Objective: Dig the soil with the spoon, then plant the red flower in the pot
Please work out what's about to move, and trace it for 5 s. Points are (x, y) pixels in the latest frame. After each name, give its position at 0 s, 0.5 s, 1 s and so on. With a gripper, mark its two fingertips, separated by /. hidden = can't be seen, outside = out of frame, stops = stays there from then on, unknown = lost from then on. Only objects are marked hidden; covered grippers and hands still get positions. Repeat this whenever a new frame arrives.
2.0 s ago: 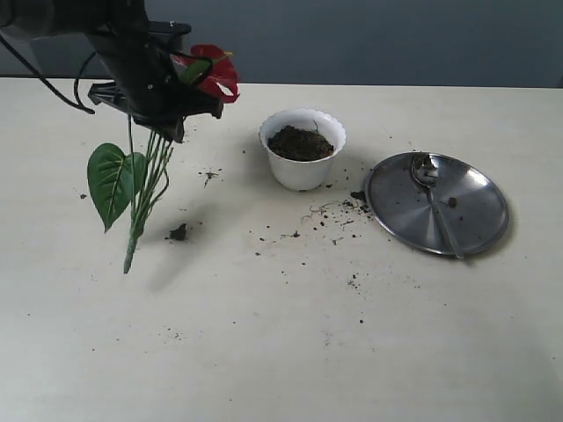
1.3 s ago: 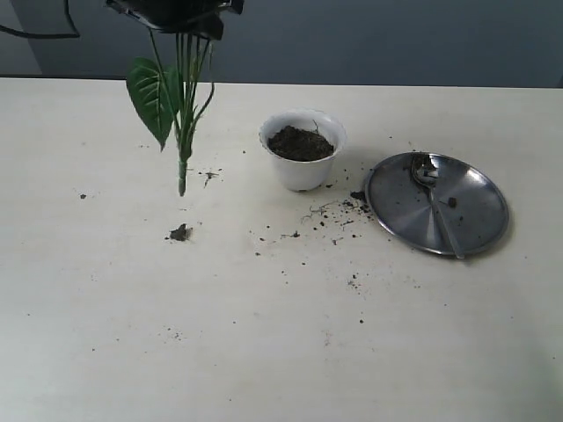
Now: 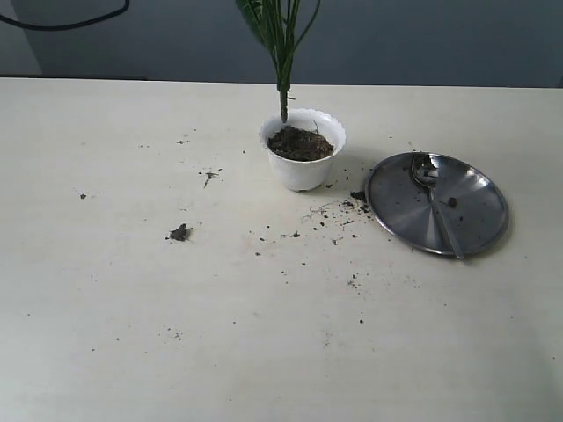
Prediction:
red flower with green stems and leaves: (282, 3) (295, 5) (287, 1) (303, 3) (313, 11) (315, 13) (318, 10) stops

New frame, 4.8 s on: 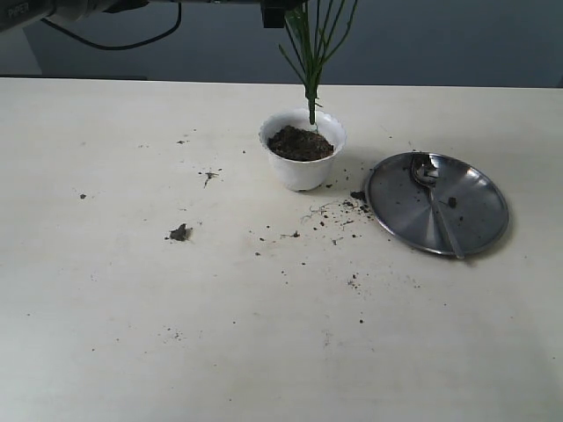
red flower with green stems and leaves: (316, 6) (316, 7) (314, 8) (312, 9) (311, 11) (301, 38) (310, 44) (312, 51) (306, 58) (302, 62) (302, 66)
black robot gripper: outside outside outside outside outside (326, 21)/(325, 15) (341, 27)/(339, 20) (343, 35)/(341, 28) (334, 45)/(332, 38) (328, 52)/(326, 46) (327, 60)/(325, 53)

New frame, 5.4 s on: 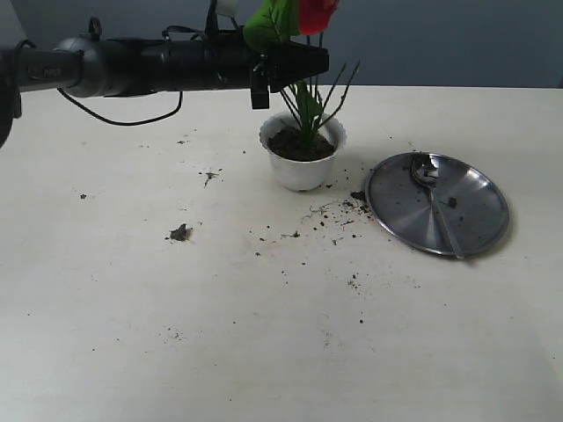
red flower with green stems and leaves: (302, 68) (302, 68) (289, 68) (299, 69) (301, 69) (318, 70) (303, 70) (293, 69) stops
white pot with soil: (303, 149) (303, 149) (303, 149) (303, 149) (303, 149) (303, 149) (314, 149) (319, 149) stops
black robot gripper: (328, 63)/(326, 56) (328, 64)/(326, 57) (311, 69)/(309, 62) (319, 71)/(317, 65) (321, 74)/(319, 67) (311, 78)/(309, 71) (306, 84)/(304, 76) (304, 87)/(303, 80) (306, 91)/(304, 81) (310, 101)/(302, 82) (311, 98)/(301, 75)

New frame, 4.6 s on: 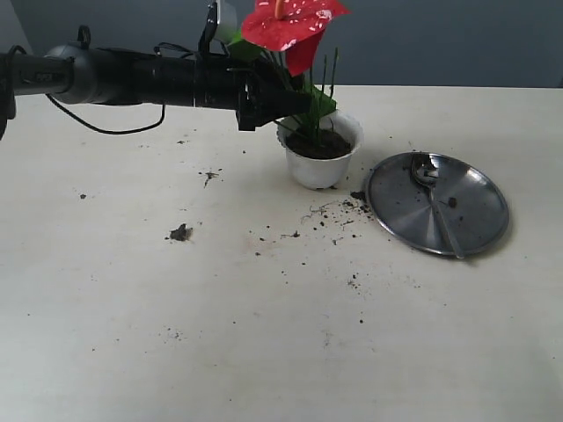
black robot gripper: (311, 103)/(302, 82) (311, 97)/(301, 74) (283, 94)/(273, 68) (254, 90)/(244, 65) (226, 85)/(215, 62) (208, 83)/(197, 61) outside outside outside outside outside

